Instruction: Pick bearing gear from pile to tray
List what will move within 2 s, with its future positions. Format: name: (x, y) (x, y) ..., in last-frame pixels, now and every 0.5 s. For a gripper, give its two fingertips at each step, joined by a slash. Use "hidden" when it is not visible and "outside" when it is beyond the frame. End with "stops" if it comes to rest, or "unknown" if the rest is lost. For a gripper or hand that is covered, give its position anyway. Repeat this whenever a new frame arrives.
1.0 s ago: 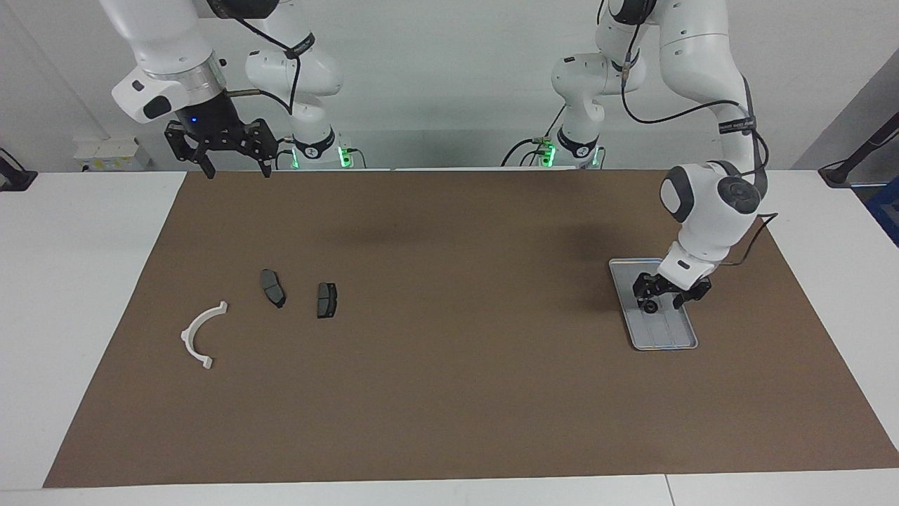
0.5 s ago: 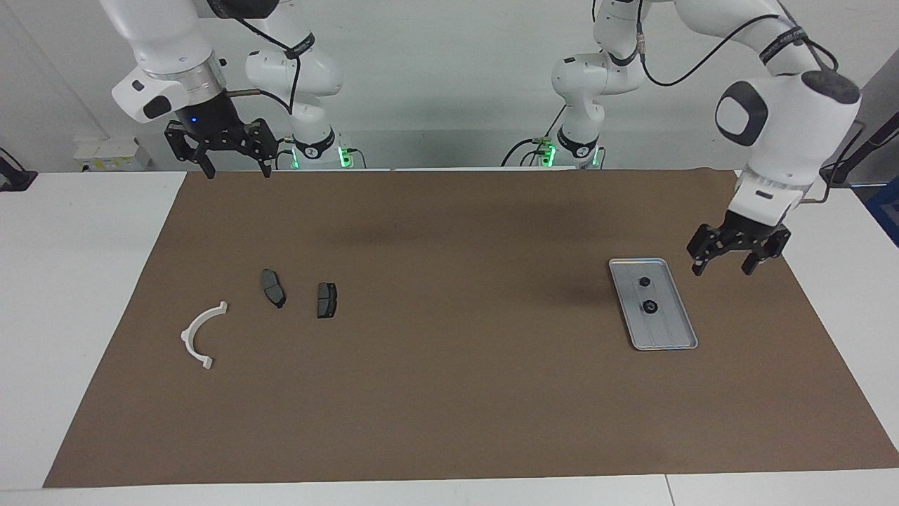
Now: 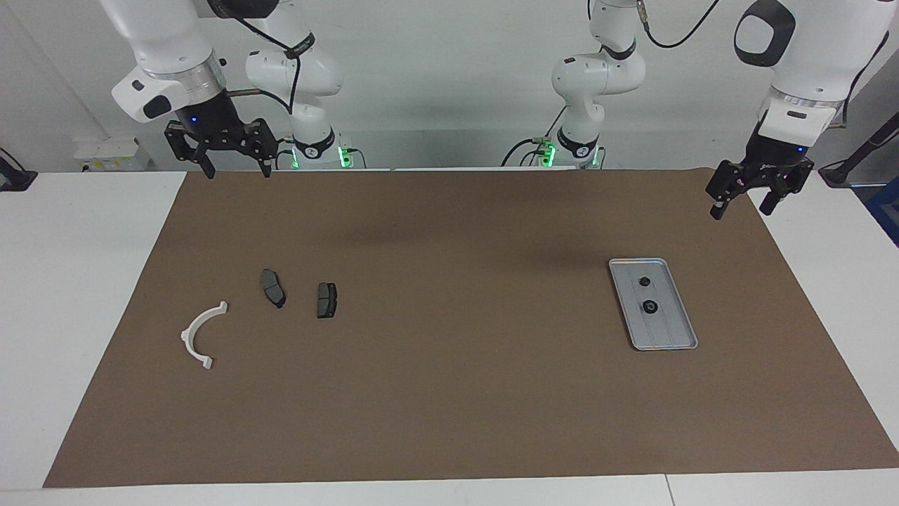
robot's left gripper: (718, 214)/(763, 210) (688, 190)/(733, 188) (681, 171)/(728, 170) stops

